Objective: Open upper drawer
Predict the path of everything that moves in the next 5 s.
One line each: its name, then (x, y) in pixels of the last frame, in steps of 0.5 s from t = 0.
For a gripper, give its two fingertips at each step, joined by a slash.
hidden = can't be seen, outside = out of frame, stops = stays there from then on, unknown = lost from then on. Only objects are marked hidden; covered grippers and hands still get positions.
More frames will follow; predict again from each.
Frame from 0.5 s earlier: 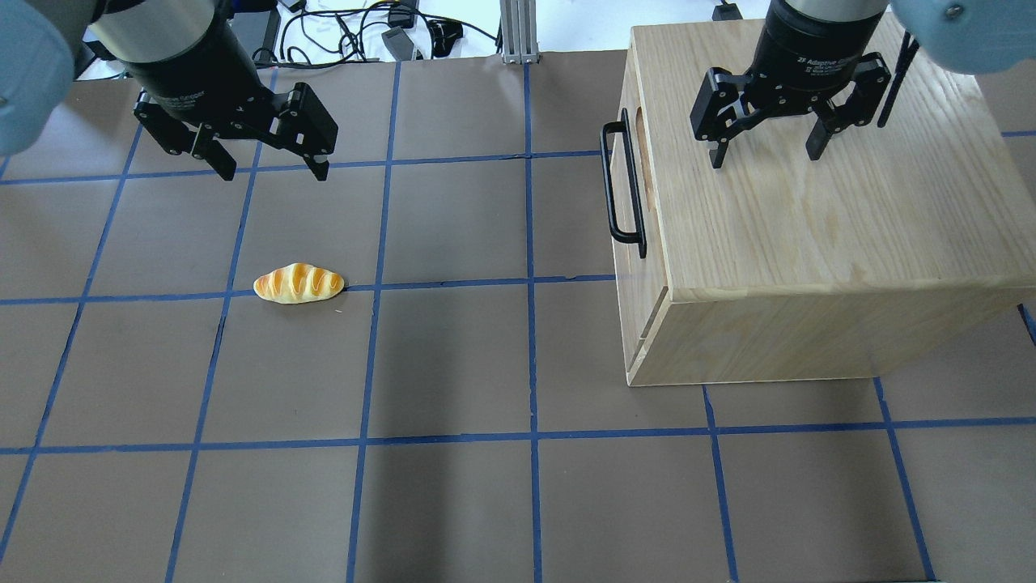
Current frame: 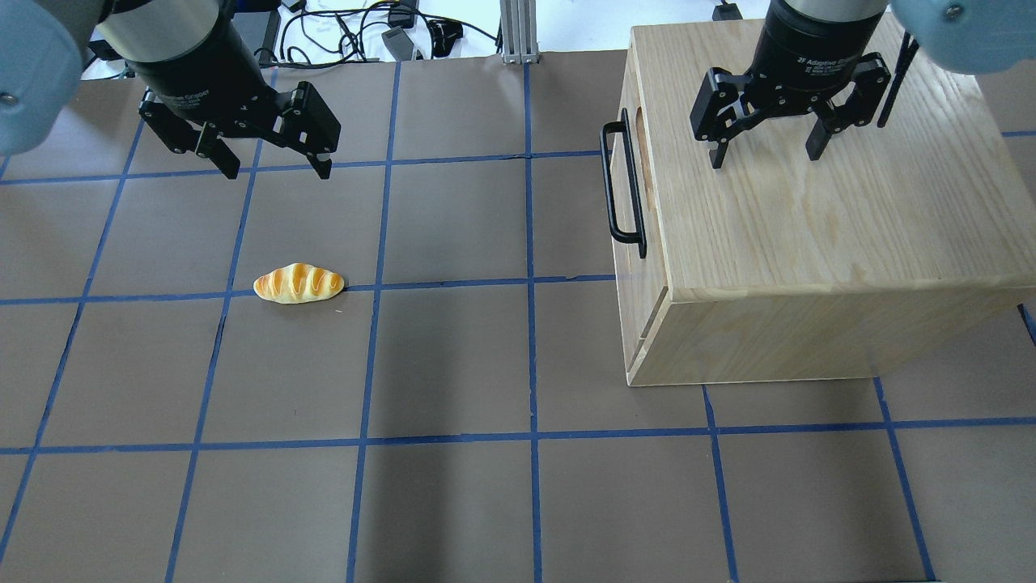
wooden drawer with black handle: (722, 193) (722, 193) (722, 193) (722, 193) (722, 193) (722, 193) (722, 193) (720, 193) (710, 193) (700, 193) (684, 193)
robot's left gripper: (240, 172)/(325, 173) (241, 170)/(326, 171) (243, 171)/(328, 171) (359, 157)/(430, 137) (482, 153)/(549, 128) (530, 164)/(595, 139) (543, 180)/(606, 157) (549, 187)/(612, 166) (545, 190)/(608, 171) (531, 190)/(595, 177) (514, 194)/(579, 184)

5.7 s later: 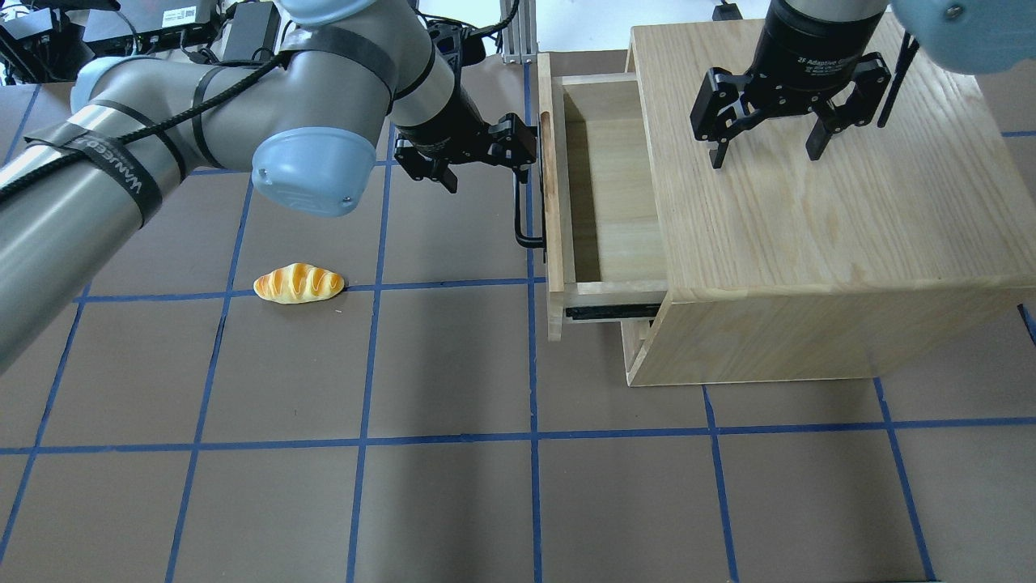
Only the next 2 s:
wooden drawer with black handle: (631, 196) (605, 197) (581, 198) (576, 198) (571, 198)
robot's left gripper: (457, 186)/(521, 177) (426, 182)/(490, 171) (404, 181)/(467, 168) (375, 175)/(438, 159) (291, 157)/(360, 144)

